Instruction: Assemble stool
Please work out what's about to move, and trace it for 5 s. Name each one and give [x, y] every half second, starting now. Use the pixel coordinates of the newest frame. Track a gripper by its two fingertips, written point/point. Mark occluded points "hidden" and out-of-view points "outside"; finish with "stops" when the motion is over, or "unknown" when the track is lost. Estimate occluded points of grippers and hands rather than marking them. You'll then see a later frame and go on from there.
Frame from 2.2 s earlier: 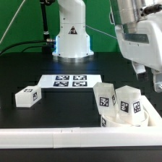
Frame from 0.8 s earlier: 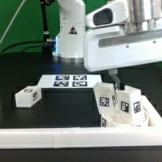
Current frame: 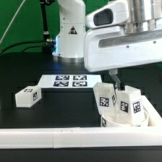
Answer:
white tagged stool leg: [106, 100] [106, 100] [106, 100] [106, 100] [106, 101] [107, 102] [108, 104] [109, 104] [108, 103] [107, 102] [107, 102]
white tagged stool leg: [130, 105] [130, 105] [130, 105] [134, 105] [135, 105] [137, 105] [140, 104] [143, 105] [144, 107] [143, 108] [142, 108]
gripper: [126, 88]/outside [116, 92]/[146, 86] [112, 92]/[139, 84] [126, 106]/[152, 97] [125, 104]/[152, 96] [129, 102]/[152, 97] [132, 100]/[149, 99] [131, 99]/[146, 103] [133, 98]/[142, 104] [138, 99]/[134, 105] [143, 92]/[139, 103]

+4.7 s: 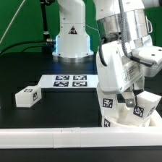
white tagged stool leg: [107, 102] [106, 102] [105, 102] [105, 102] [105, 102] [105, 102] [107, 102] [107, 99] [110, 95] [119, 94] [126, 95]
white tagged stool leg: [143, 109] [142, 108] [140, 108] [140, 108] [140, 108] [140, 108] [142, 108] [138, 109] [131, 109] [118, 107] [110, 106]
gripper: [139, 99]/[134, 105] [145, 84]/[153, 92] [140, 84]/outside [137, 87]/outside [137, 92]/outside [130, 96]/[157, 90] [134, 103]/[159, 97] [132, 102]/[149, 100] [122, 103]/[141, 104] [113, 100]/[129, 103] [107, 97]/[112, 103]

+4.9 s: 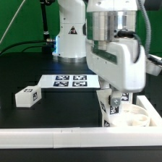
white tagged stool leg: [125, 94] [130, 96] stops
gripper: [107, 98]/[115, 104] [108, 96]/[109, 102] [103, 91]/[107, 100] [89, 80]/[93, 88] [72, 81]/[79, 87] [52, 82]/[68, 87] [30, 90]/[55, 91] [25, 90]/[52, 90] [22, 86]/[47, 88] [19, 87]/[43, 89] [10, 82]/[35, 83]

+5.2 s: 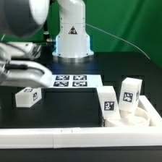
white tagged stool leg: [28, 96] [28, 96] [29, 96] [30, 92] [32, 88] [34, 71] [34, 58] [39, 57] [88, 51] [101, 56] [133, 60]
gripper: [9, 86]/[32, 87] [16, 93]/[38, 96] [21, 96]/[43, 99] [26, 97]/[37, 98] [27, 95]/[38, 97] [28, 76]/[40, 76] [29, 60]/[43, 60] [39, 58]/[54, 59] [76, 52]/[92, 51] [90, 55]/[106, 53] [124, 59]/[141, 56]

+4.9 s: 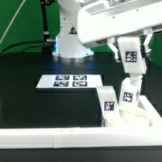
white tagged stool leg: [130, 96] [130, 96] [130, 96] [130, 96] [130, 96] [129, 96] [127, 96] [126, 96] [124, 96] stops
white tagged stool leg: [132, 59] [133, 65] [136, 77] [138, 89] [137, 94] [139, 98] [140, 101] [138, 102] [135, 102] stops
gripper: [124, 59]/[142, 55] [124, 61]/[141, 57] [129, 78]/[145, 76] [131, 88]/[147, 86] [130, 95]/[147, 93] [133, 100]/[149, 99] [134, 102]/[150, 101] [132, 103]/[148, 102] [125, 103]/[156, 102] [123, 103]/[157, 102] [127, 81]/outside

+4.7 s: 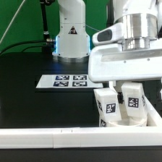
white tagged stool leg: [123, 96] [123, 96] [123, 96] [123, 96] [123, 96] [123, 96] [123, 96] [124, 96] [126, 96] [131, 96] [137, 97]
white tagged stool leg: [108, 106] [108, 106] [108, 106] [108, 106] [108, 106] [108, 106] [108, 106] [107, 105] [105, 104] [105, 103] [107, 101]
white tagged stool leg: [134, 102] [135, 102] [136, 102] [136, 102] [135, 102] [135, 102] [135, 102] [134, 102] [134, 102] [134, 103] [137, 105]
round white stool seat: [123, 119] [123, 119] [123, 119] [123, 119] [123, 119] [123, 119] [123, 119] [123, 119] [123, 119] [124, 119] [126, 119]
gripper: [123, 100]/[157, 98] [127, 81]/[161, 77] [119, 72]/[154, 73] [115, 78]/[150, 81] [122, 86]/[153, 84] [131, 89]/[155, 83] [129, 94]/[144, 85] [126, 102]/[138, 92] [128, 100]/[135, 94] [127, 100]/[140, 97] [128, 100]/[144, 99]

